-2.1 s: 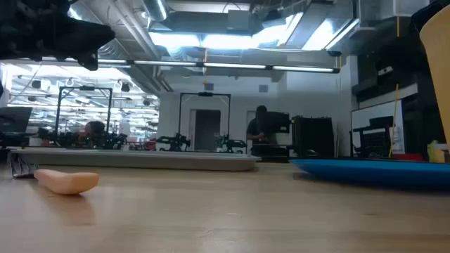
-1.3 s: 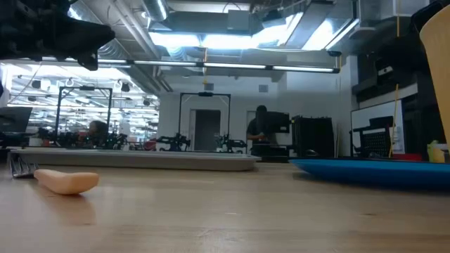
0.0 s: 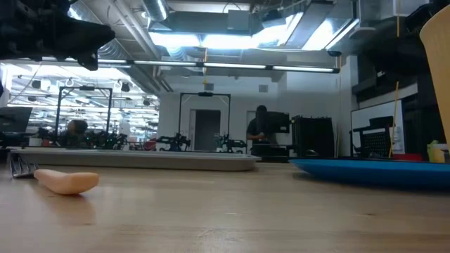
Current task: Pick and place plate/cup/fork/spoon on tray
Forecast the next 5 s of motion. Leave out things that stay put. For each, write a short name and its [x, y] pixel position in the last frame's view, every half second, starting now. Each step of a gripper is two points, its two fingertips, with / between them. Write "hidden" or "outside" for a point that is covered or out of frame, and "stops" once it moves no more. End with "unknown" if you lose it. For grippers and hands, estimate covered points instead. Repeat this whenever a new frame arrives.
robot's left gripper: [112, 34]/[109, 32] [113, 32]/[110, 29] outside outside outside outside outside outside outside stops
robot's right gripper: [357, 44]/[350, 51] outside outside [335, 28]/[334, 33] [382, 98]/[390, 98] [348, 92]/[354, 93] [339, 126]/[343, 127] [316, 139]/[318, 143] [321, 151]/[322, 156] [322, 152]/[322, 156] [325, 153]/[325, 157]

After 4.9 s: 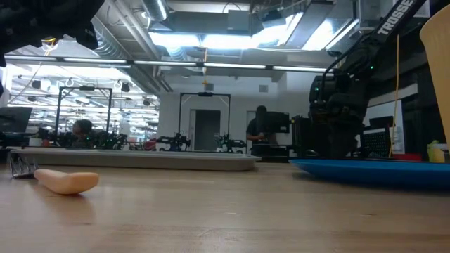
blue plate: [401, 173] [398, 173] [396, 173] [395, 173] [395, 173] [384, 165] [322, 128] [249, 93] [163, 94] [135, 125] [130, 139]
robot's right gripper: [323, 152]/[323, 156] [329, 154]/[328, 158] [332, 156]/[331, 160] [325, 152]/[325, 156] [334, 153]/[333, 157] [345, 161]/[344, 166] [316, 147]/[316, 147] [247, 73]/[247, 73] [196, 79]/[196, 79] [173, 106]/[173, 106] [170, 117]/[171, 118]

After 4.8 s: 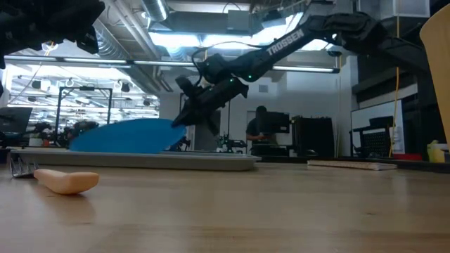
blue plate: [127, 138] [134, 141] [133, 141] [131, 147] [131, 153] [131, 153] [131, 153] [131, 153] [130, 153] [127, 153] [124, 153]
robot's right gripper: [171, 118]/[171, 119] [171, 118]/[172, 119] [171, 116]/[172, 117] [170, 113]/[171, 114] [195, 69]/[195, 70] [235, 94]/[235, 94] [199, 120]/[200, 120] [194, 138]/[195, 138] [186, 143]/[187, 143] [180, 147]/[181, 147] [181, 148]/[182, 148]

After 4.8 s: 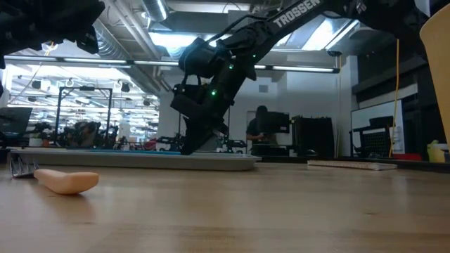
robot's right gripper: [180, 148]/[181, 148] [177, 148]/[178, 148] [175, 142]/[176, 143] [256, 86]/[257, 87] [309, 49]/[310, 49] [330, 26]/[331, 28] outside outside outside outside/[386, 5] [434, 23]/[435, 33]

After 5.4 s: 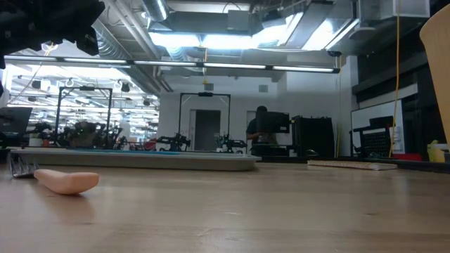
yellow cup: [442, 84] [435, 103] [291, 34] [215, 76] [214, 124] [215, 128] [213, 135] [210, 137] stops
robot's right gripper: outside outside outside [211, 76]/[211, 76] [212, 114]/[212, 114] [218, 118]/[218, 118] [215, 122]/[216, 122] [212, 121]/[214, 121] [214, 111]/[216, 111] [183, 61]/[184, 64] [250, 51]/[249, 53]

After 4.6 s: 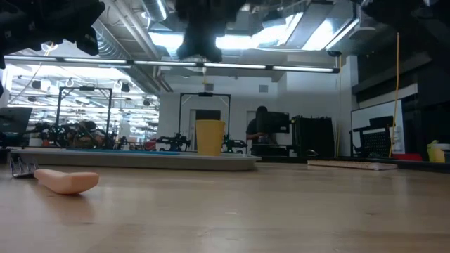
fork with orange handle: [56, 179] [56, 179] [56, 179] [56, 179] [56, 179] [56, 179] [56, 179] [56, 179] [56, 179] [71, 178] [78, 178]
robot's left gripper: [102, 7]/[98, 3] [102, 7]/[98, 3] [102, 4]/[97, 1] [106, 6]/[103, 1] [102, 3]/outside [81, 73]/[72, 69] [87, 109]/[83, 103] outside [6, 175]/[6, 174] [84, 160]/[84, 160] outside
robot's right gripper: [176, 51]/[177, 54] [257, 49]/[256, 51] [304, 68]/[303, 65] [307, 96]/[308, 97] [308, 81]/[307, 84] [306, 78]/[305, 81] [306, 79]/[305, 82] [307, 80]/[305, 82] [307, 81]/[305, 83] [308, 82]/[307, 84] [310, 89]/[309, 91]

